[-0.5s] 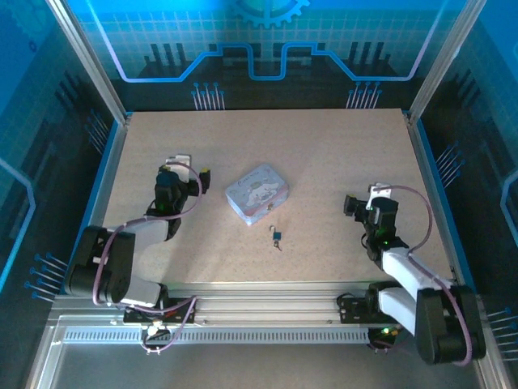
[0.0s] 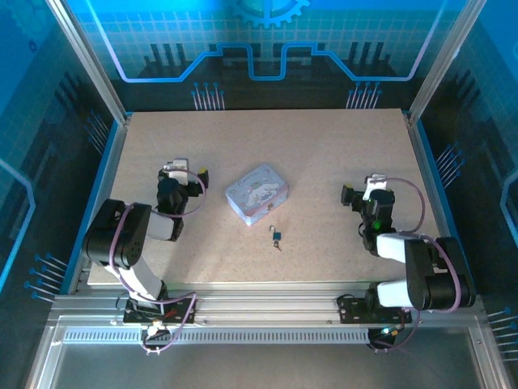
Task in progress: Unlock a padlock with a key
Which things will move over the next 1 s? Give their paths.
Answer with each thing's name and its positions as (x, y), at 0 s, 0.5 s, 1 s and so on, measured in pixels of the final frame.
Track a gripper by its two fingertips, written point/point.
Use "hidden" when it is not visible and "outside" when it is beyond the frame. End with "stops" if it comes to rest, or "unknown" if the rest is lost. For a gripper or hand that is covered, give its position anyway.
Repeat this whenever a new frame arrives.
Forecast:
robot's right gripper: (353, 186)/(381, 190) (344, 185)/(372, 186) (344, 180)/(373, 181)

